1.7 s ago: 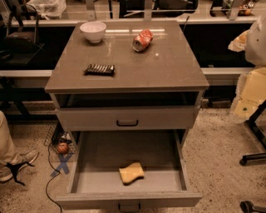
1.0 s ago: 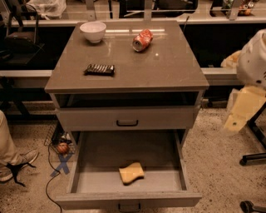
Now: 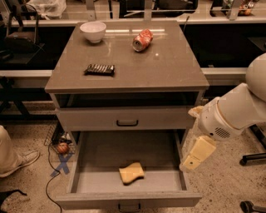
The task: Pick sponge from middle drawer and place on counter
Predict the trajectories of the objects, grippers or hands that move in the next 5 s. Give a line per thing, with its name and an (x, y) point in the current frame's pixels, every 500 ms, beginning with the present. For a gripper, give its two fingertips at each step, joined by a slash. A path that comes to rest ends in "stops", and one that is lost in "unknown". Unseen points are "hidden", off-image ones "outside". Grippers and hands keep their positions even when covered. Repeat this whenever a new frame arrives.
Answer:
robot gripper: (184, 169)/(189, 112) (172, 175)/(178, 122) (161, 178)/(168, 128) (153, 179)/(161, 132) (148, 181)/(155, 137) (141, 181)/(147, 140) (135, 179)/(141, 141) (131, 180)/(135, 142) (130, 181)/(134, 145) (131, 182)/(134, 148) (132, 178)/(135, 152)

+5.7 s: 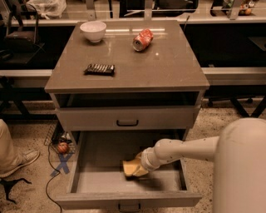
yellow sponge: (133, 167) (143, 162) (152, 156) (153, 155) (160, 148) (183, 121) (199, 97) (201, 76) (182, 59) (167, 53) (158, 49)
robot gripper: (134, 174)/(136, 158) (144, 169)/(145, 152) (153, 164)/(154, 147) (155, 163)/(156, 145) (162, 156)/(162, 138) (184, 131)/(186, 111) (200, 108)/(202, 86) (202, 88)/(204, 63) (183, 70)/(185, 47) (168, 64)/(170, 42) (159, 59)/(162, 37)

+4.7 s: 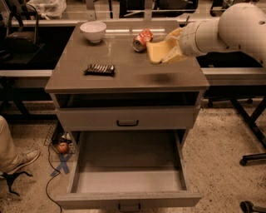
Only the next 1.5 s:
yellow sponge: (162, 51) (156, 48) (156, 48) (155, 58)
robot gripper: (163, 62)/(165, 40) (157, 58)/(161, 36) (155, 58)/(160, 30) (162, 69)/(171, 23)

